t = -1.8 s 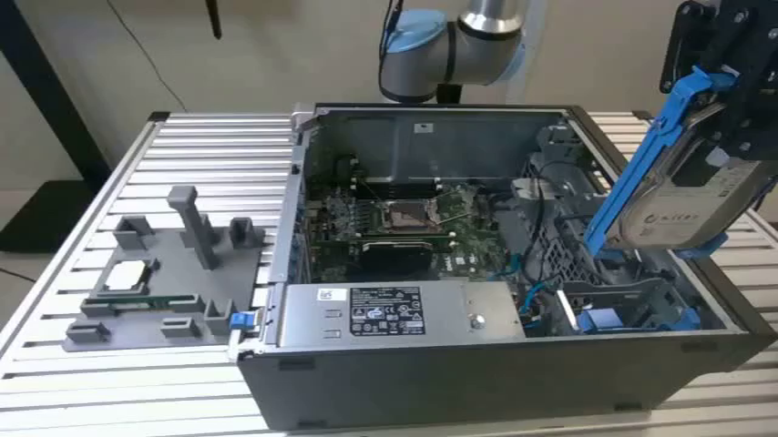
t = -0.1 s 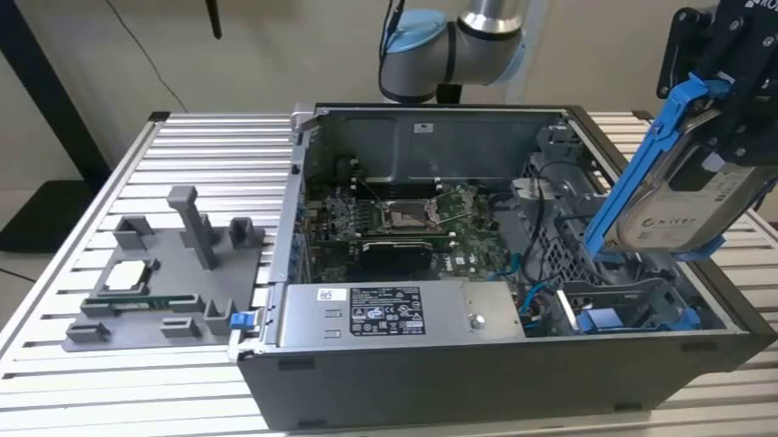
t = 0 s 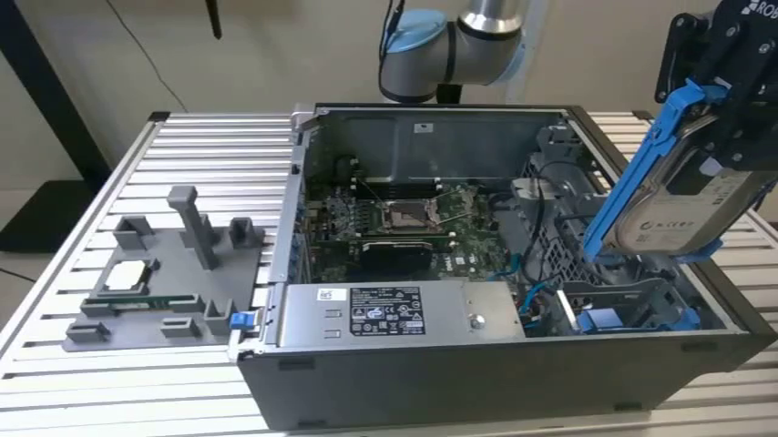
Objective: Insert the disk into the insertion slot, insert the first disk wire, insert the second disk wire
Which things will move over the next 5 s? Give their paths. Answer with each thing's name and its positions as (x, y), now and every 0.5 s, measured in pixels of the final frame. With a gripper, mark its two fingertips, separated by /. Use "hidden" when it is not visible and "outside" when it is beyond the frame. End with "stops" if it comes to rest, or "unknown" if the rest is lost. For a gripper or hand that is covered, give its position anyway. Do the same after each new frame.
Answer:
hard disk in blue caddy: (689, 181) (684, 191) (678, 202) (672, 212) (668, 220) (664, 227) (660, 233) (656, 239) (652, 244) (647, 252) (643, 259)
gripper: (670, 180)/(670, 180) (665, 189)/(665, 189) (660, 198)/(660, 198) (656, 207)/(656, 207) (651, 216)/(651, 216) (648, 225)/(648, 225) (645, 233)/(645, 233) (641, 240)/(641, 240) (636, 247)/(636, 247) (631, 254)/(631, 254) (626, 261)/(626, 261)

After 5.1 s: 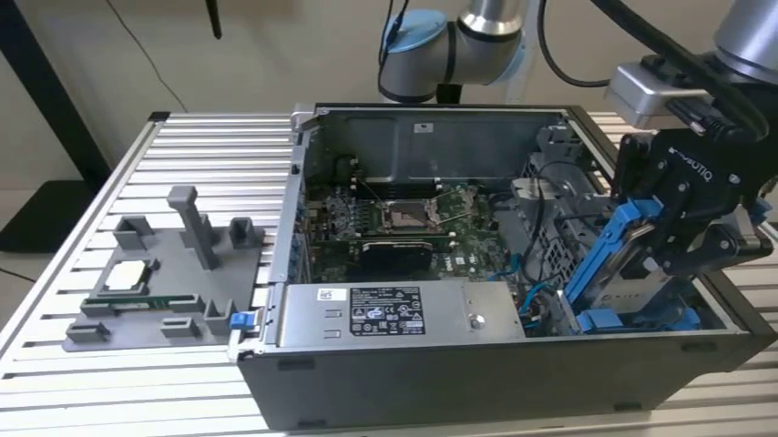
hard disk in blue caddy: (642, 261) (633, 276) (623, 291) (614, 306) (607, 318) stops
gripper: (625, 262)/(625, 262) (621, 268)/(621, 268) (605, 225)/(657, 299) (611, 213)/(665, 287) (608, 201)/(662, 273) (603, 193)/(654, 261) (599, 186)/(648, 252) (602, 182)/(650, 248) (599, 175)/(642, 241) (598, 174)/(638, 241) (606, 212)/(606, 212)

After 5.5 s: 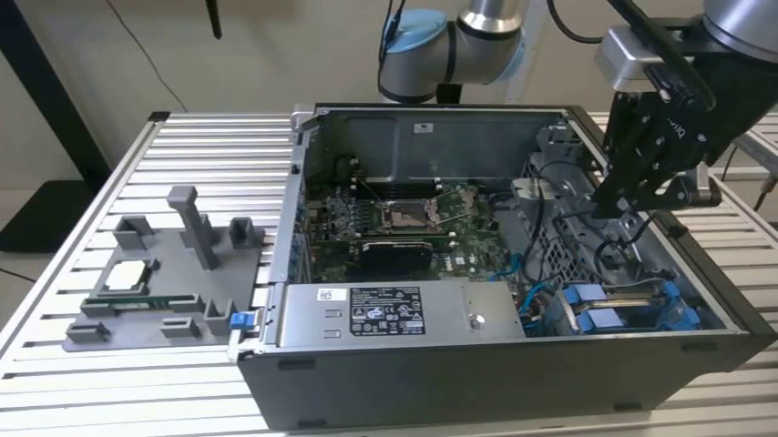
black disk power cable: (580, 225) (580, 224) (581, 224) (584, 226) (591, 229) (599, 232) (607, 236) (610, 238) stops
gripper: (604, 207)/(604, 207) (604, 207)/(604, 207) (604, 207)/(604, 207) (608, 216)/(608, 216) (622, 226)/(622, 226) (637, 238)/(637, 238) (650, 250)/(650, 250) (652, 254)/(652, 254) (653, 256)/(653, 256) (651, 260)/(651, 260) (651, 264)/(651, 264)

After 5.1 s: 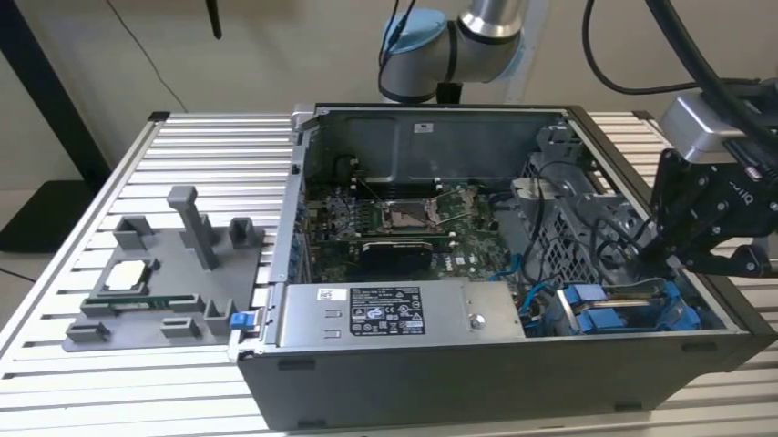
gripper: (651, 265)/(651, 265) (650, 268)/(650, 268) (649, 271)/(649, 271) (649, 272)/(649, 272) (647, 275)/(647, 275) (646, 277)/(646, 277) (645, 279)/(645, 279) (645, 280)/(645, 280) (645, 280)/(645, 280) (642, 284)/(642, 284) (636, 234)/(680, 310)

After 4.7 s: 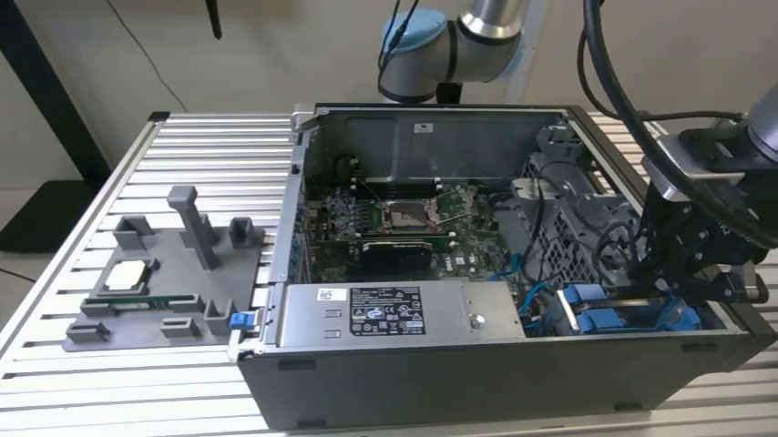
gripper: (630, 242)/(672, 318) (640, 228)/(684, 305) (646, 217)/(692, 294) (649, 213)/(696, 290) (658, 211)/(707, 288) (671, 211)/(722, 287) (682, 210)/(735, 286) (683, 209)/(736, 284) (684, 195)/(737, 268) (686, 190)/(740, 263) (678, 189)/(730, 262)

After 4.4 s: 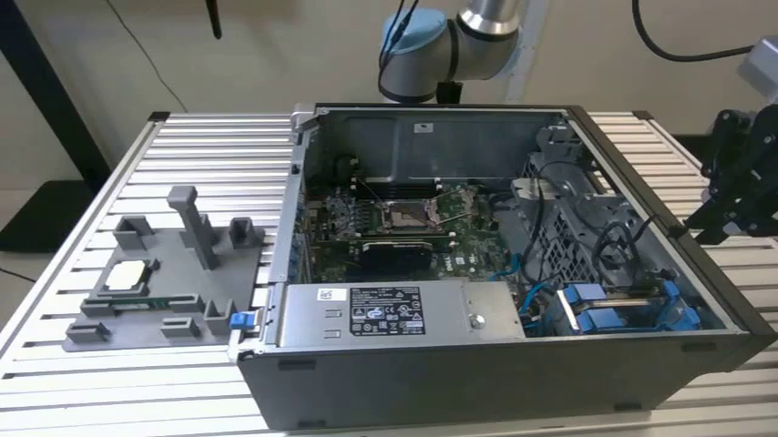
gripper: (686, 190)/(740, 263) (680, 189)/(733, 262) (683, 188)/(734, 261) (681, 186)/(730, 258) (676, 184)/(724, 255) (673, 185)/(718, 256) (670, 186)/(714, 257) (668, 186)/(711, 257) (668, 186)/(711, 257) (668, 186)/(711, 257) (672, 203)/(697, 245)

